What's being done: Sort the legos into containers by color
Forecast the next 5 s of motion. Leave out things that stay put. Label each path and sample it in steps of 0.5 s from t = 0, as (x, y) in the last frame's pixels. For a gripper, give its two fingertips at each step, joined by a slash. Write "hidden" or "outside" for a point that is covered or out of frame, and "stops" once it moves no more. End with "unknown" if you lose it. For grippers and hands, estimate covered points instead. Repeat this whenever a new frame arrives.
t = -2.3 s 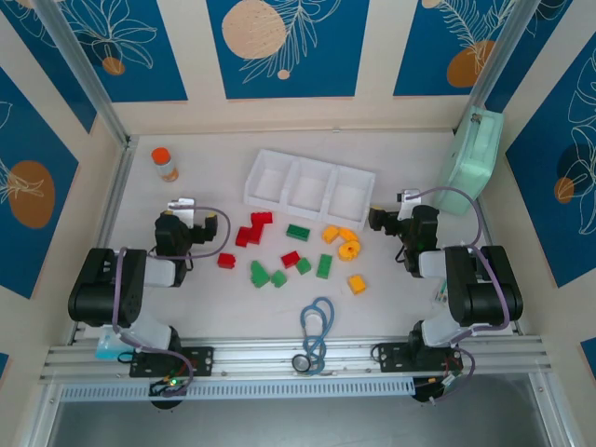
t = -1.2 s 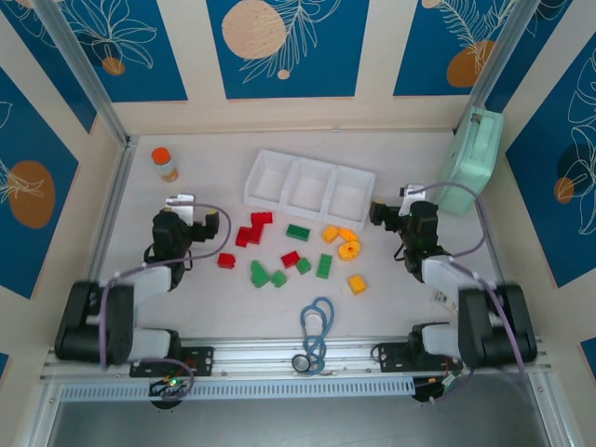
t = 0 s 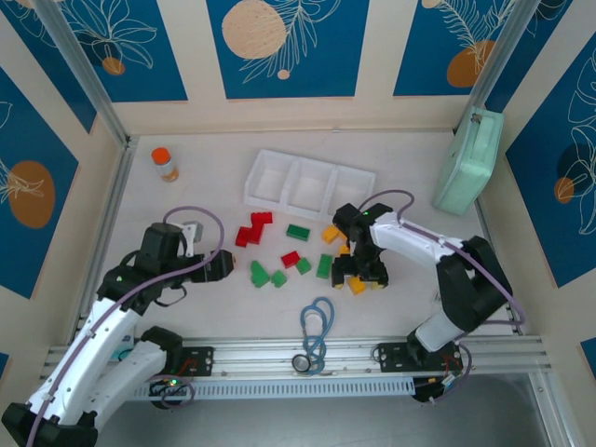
yellow square brick: (357, 284) (358, 285) (356, 275) (349, 219) (344, 189) (349, 194) hidden hidden (352, 197) (352, 197) hidden
robot's left gripper: (198, 262)/(229, 259) (182, 259)/(215, 256) (169, 258)/(203, 254) (173, 256)/(207, 253) (184, 256)/(217, 254) (185, 255)/(216, 254) (190, 255)/(220, 256) (196, 256)/(225, 258) stops
robot's right gripper: (343, 287)/(373, 287) (350, 286)/(371, 283) (355, 283)/(365, 281) (344, 209)/(354, 209) (340, 187)/(349, 188) (337, 190)/(364, 194) (342, 233)/(375, 244) (338, 236)/(361, 251) (338, 239)/(360, 251) (341, 247)/(361, 256) (344, 245)/(359, 250)

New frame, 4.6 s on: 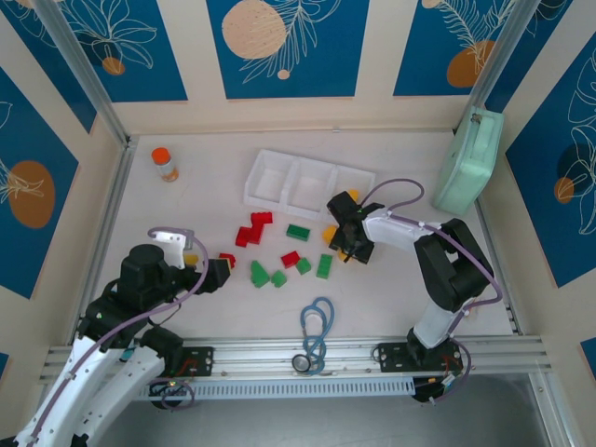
yellow square brick: (352, 197) hidden hidden (353, 197) (357, 197) (357, 197) (357, 197) (359, 187) hidden hidden hidden
yellow rounded lego piece: (348, 251) (347, 243) (346, 196) (349, 193) (346, 202) (346, 202) (346, 201) (347, 194) (347, 194) (347, 194) hidden
robot's right gripper: (342, 247)/(361, 255) (344, 239)/(359, 244) (340, 189)/(355, 190) (340, 187)/(358, 188) (336, 187)/(363, 188) (343, 221)/(365, 223) (349, 235)/(361, 238) (351, 220)/(362, 224) (344, 231)/(359, 233) (342, 239)/(359, 240) (337, 232)/(356, 232)

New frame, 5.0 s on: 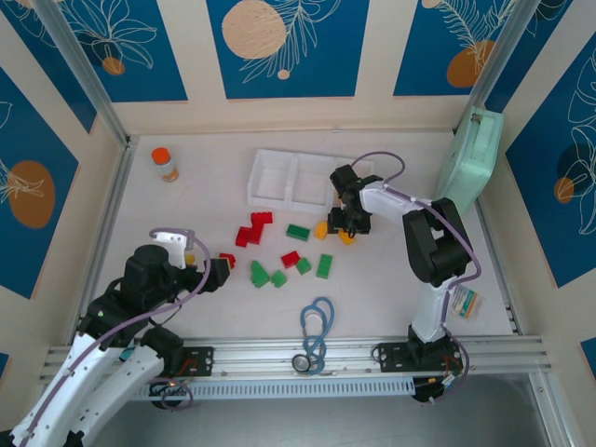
yellow long brick: (346, 237) (346, 237) (346, 237) (346, 237) (349, 218) (348, 195) (344, 185) hidden hidden hidden (343, 186)
robot's right gripper: (337, 232)/(356, 232) (341, 239)/(359, 238) (341, 239)/(355, 237) (342, 239)/(353, 237) (340, 224)/(350, 223) (347, 188)/(356, 190) (340, 176)/(357, 180) (337, 178)/(357, 183) (328, 217)/(355, 225) (323, 247)/(347, 254) (320, 259)/(341, 264)

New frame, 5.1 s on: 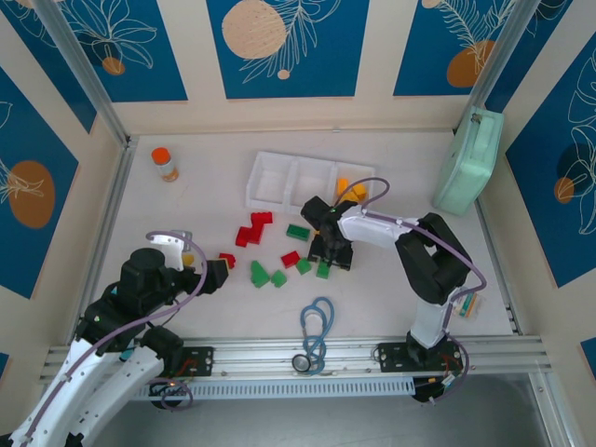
green long brick: (324, 266) (328, 265) (324, 243) (312, 182) (310, 187) (309, 192) (307, 196) hidden hidden hidden hidden
robot's right gripper: (320, 261)/(341, 266) (325, 264)/(338, 266) (318, 239)/(329, 240) (310, 174)/(319, 175) (303, 181)/(321, 182) (302, 186)/(331, 188) (293, 231)/(323, 235) (280, 229)/(309, 238) (287, 230)/(314, 237) (291, 225)/(316, 230) (288, 230)/(308, 232)

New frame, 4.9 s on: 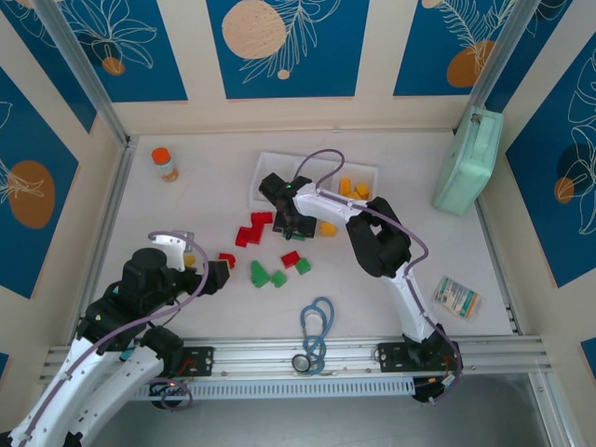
dark green long brick: (294, 234) (294, 234) hidden (312, 175) (316, 182) stops
robot's left gripper: (196, 258)/(227, 262) (196, 258)/(227, 262) (217, 268)/(245, 277) stops
robot's right gripper: (288, 230)/(308, 232) (287, 231)/(306, 232) (293, 177)/(313, 177) (305, 171)/(323, 172) (303, 165)/(329, 169) (292, 175)/(324, 181) (293, 250)/(319, 237) (297, 273)/(317, 257) (300, 273)/(316, 259) (301, 271)/(309, 264) (299, 249)/(306, 243)

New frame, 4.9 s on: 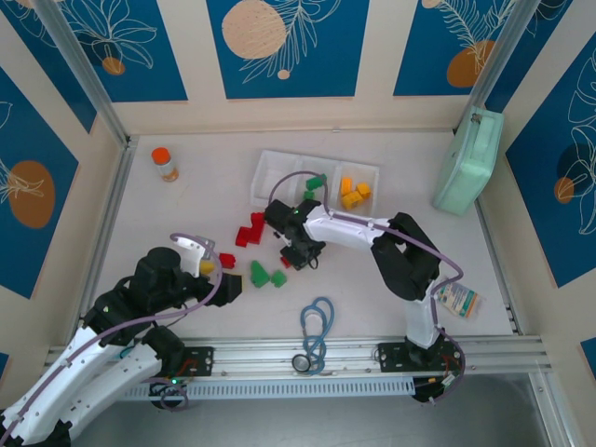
robot's right gripper: (303, 262)/(310, 257) (294, 192)/(301, 188) (308, 187)/(316, 182) (305, 196)/(325, 179) (311, 186)/(342, 179) (316, 231)/(349, 235) (315, 230)/(341, 232) (320, 229)/(339, 229) (325, 224)/(337, 225) (340, 203)/(353, 203) (346, 206)/(360, 206)

